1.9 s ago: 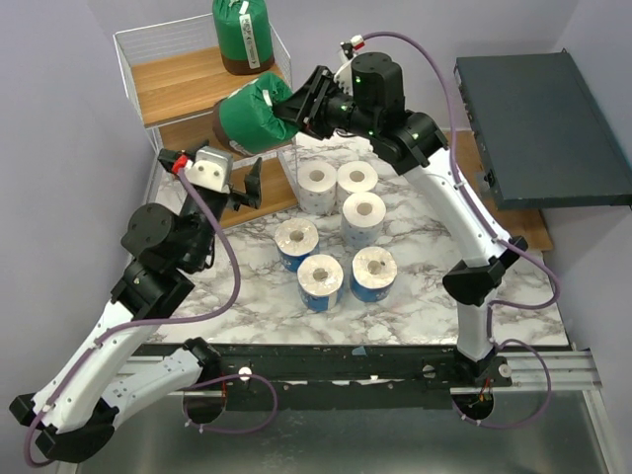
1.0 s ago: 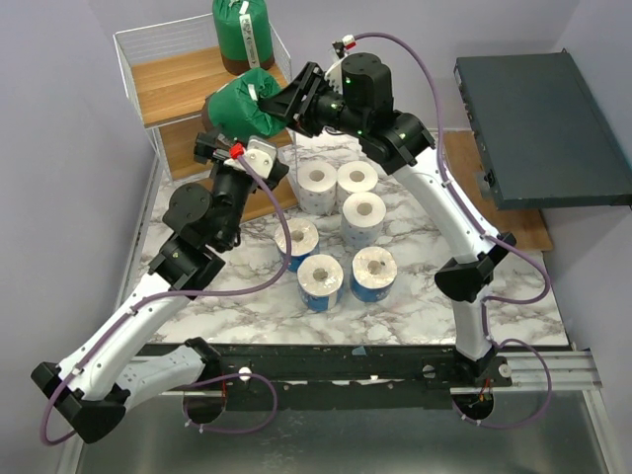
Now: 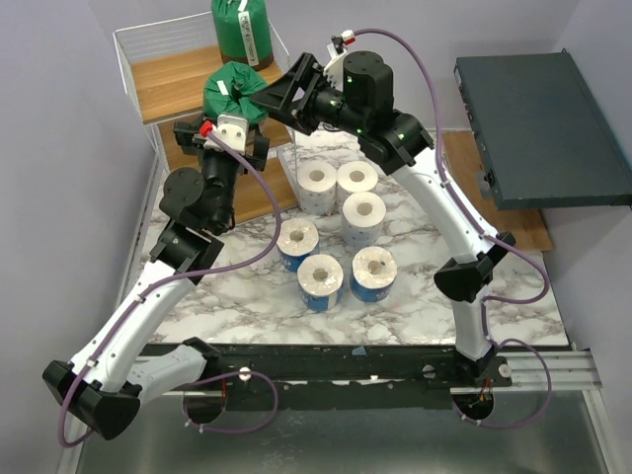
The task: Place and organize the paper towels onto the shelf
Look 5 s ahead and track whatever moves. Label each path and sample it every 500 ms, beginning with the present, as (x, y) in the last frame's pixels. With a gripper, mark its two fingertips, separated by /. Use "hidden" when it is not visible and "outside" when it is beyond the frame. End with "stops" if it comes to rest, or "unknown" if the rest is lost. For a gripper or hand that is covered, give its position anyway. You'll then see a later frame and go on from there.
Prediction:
green wrapped paper towel pack: (236, 103) (234, 100) (234, 98) (229, 97) (226, 96) (221, 94) (216, 92) (206, 86) (198, 81) (192, 76) (190, 70)
robot's left gripper: (202, 113)/(252, 123) (198, 111)/(248, 119) (198, 113)/(248, 120) (194, 109)/(244, 115) (191, 108)/(242, 113) (186, 105)/(238, 108) (185, 102)/(237, 106) (173, 94)/(226, 96) (163, 87)/(217, 87) (164, 84)/(217, 84) (163, 75)/(215, 75)
robot's right gripper: (250, 100)/(267, 115) (252, 108)/(272, 124) (271, 128)/(290, 140) (276, 144)/(289, 156) (262, 125)/(263, 139) (257, 118)/(252, 133) (248, 115)/(238, 131) (243, 108)/(231, 123) (242, 107)/(229, 122) (244, 132)/(239, 149) (271, 161)/(272, 167)

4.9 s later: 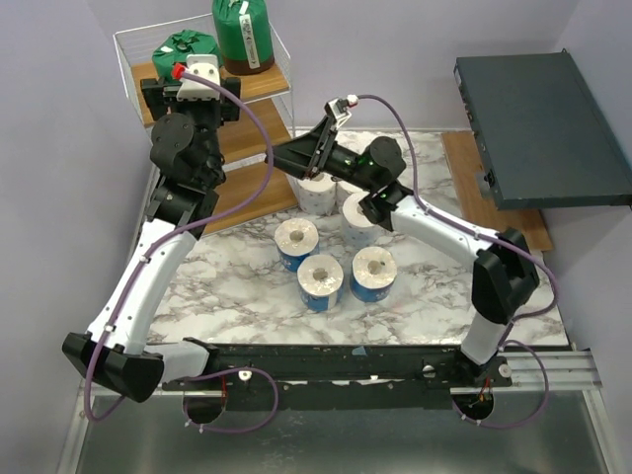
green wrapped paper towel pack: (190, 71) (191, 65) (189, 67) (190, 66) (188, 61) (185, 59) (187, 60) (188, 60) (187, 60) (185, 52) (183, 46)
robot's left gripper: (163, 77)/(215, 76) (166, 69)/(217, 69) (164, 77)/(216, 76) (167, 85)/(218, 85) (167, 74)/(216, 74) (156, 78)/(206, 74) (148, 87)/(190, 81) (165, 96)/(206, 88) (174, 98)/(213, 90) (166, 88)/(206, 81) (166, 78)/(206, 73)
robot's right gripper: (266, 152)/(265, 160) (301, 204)/(310, 200) (314, 225)/(327, 220) (318, 226)/(331, 220) (325, 227)/(342, 220) (328, 230)/(346, 222) (332, 235)/(350, 227) (333, 235)/(351, 227) (336, 236)/(355, 227) (339, 245)/(358, 236) (340, 245)/(358, 237)

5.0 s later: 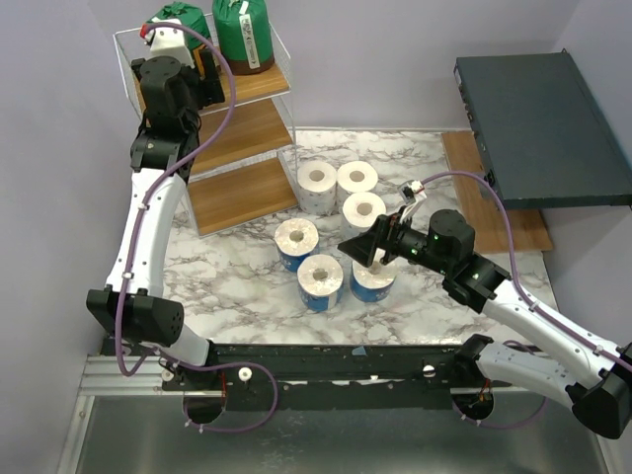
robot's left gripper: (166, 79)/(206, 73) (171, 77)/(210, 71) (176, 76)/(215, 70) (155, 77)/(201, 67) (171, 104)/(221, 96) (216, 198)/(260, 198) (226, 243)/(263, 242) (235, 255)/(268, 247) (242, 262)/(272, 256) (243, 268)/(273, 262) (243, 270)/(273, 263)
robot's right gripper: (339, 245)/(358, 236) (339, 245)/(358, 237) (339, 245)/(358, 237) (339, 245)/(358, 237) (347, 240)/(372, 237) (363, 240)/(392, 243) (372, 249)/(401, 252) (374, 236)/(404, 241) (359, 226)/(390, 231) (365, 212)/(394, 222) (369, 198)/(397, 212)

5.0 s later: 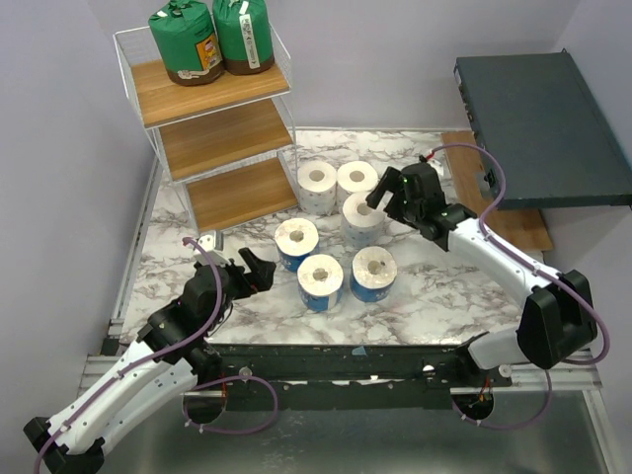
white dotted paper roll: (362, 220) (362, 220) (362, 220) (362, 220) (362, 220) (362, 220) (362, 220) (362, 220) (365, 221) (369, 208) (331, 183)
robot's left gripper: (243, 270)/(273, 263) (244, 271)/(274, 264) (245, 272)/(275, 265) (245, 272)/(275, 264) (246, 273)/(276, 266) (246, 272)/(276, 265) (246, 272)/(276, 265) (247, 272)/(277, 265) (247, 272)/(276, 265) (244, 270)/(273, 263) (224, 257)/(255, 250)
robot's right gripper: (369, 198)/(397, 212) (366, 204)/(392, 215) (366, 211)/(387, 220) (365, 208)/(385, 216) (366, 211)/(385, 217) (366, 207)/(385, 214) (368, 209)/(386, 215) (372, 211)/(383, 214) (375, 212)/(385, 215) (379, 200)/(389, 202) (343, 175)/(354, 175)

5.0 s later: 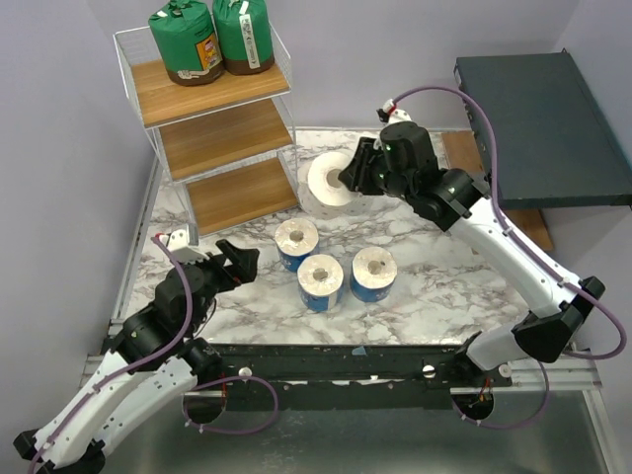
white dotted paper roll: (331, 183) (299, 184) (279, 197) (260, 208) (253, 215) (255, 209) (264, 195) stops
robot's left gripper: (225, 257)/(256, 250) (202, 254)/(233, 245) (184, 257)/(213, 245) (179, 262)/(207, 249) (181, 267)/(208, 255) (187, 270)/(214, 257) (197, 272)/(223, 260) (202, 274)/(227, 262) (203, 274)/(229, 262) (218, 268)/(247, 257) (232, 246)/(264, 235)
robot's right gripper: (344, 175)/(355, 176) (309, 174)/(320, 174) (289, 191)/(300, 190) (272, 192)/(282, 193) (265, 211)/(274, 213) (265, 200)/(274, 202) (276, 186)/(285, 189) (273, 186)/(285, 192) (266, 184)/(287, 194) (296, 196)/(322, 204) (335, 235)/(358, 235)

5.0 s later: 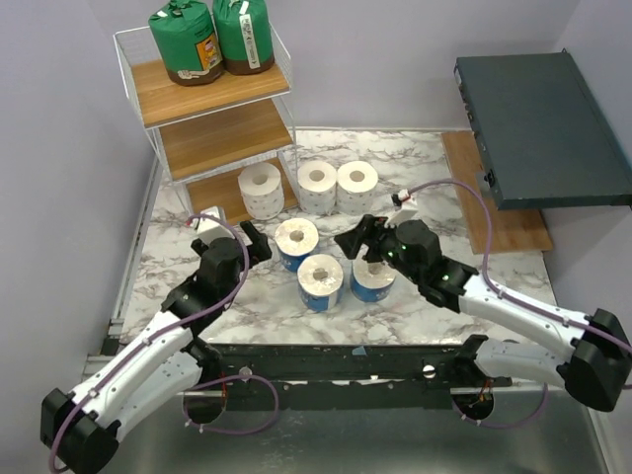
robot's left gripper: (231, 245)/(263, 235) (239, 227)/(266, 218) (247, 214)/(268, 207) (251, 209)/(268, 202) (255, 200)/(270, 193) (259, 198)/(274, 192) (262, 205)/(277, 199) (263, 204)/(284, 198) (227, 245)/(257, 234) (217, 276)/(246, 260) (219, 291)/(246, 274)
robot's right gripper: (336, 236)/(359, 235) (347, 238)/(368, 235) (354, 241)/(375, 236) (356, 241)/(377, 237) (360, 240)/(382, 236) (361, 240)/(383, 236) (362, 239)/(384, 235) (358, 233)/(382, 233) (346, 223)/(374, 227) (356, 206)/(381, 215) (334, 201)/(356, 207)

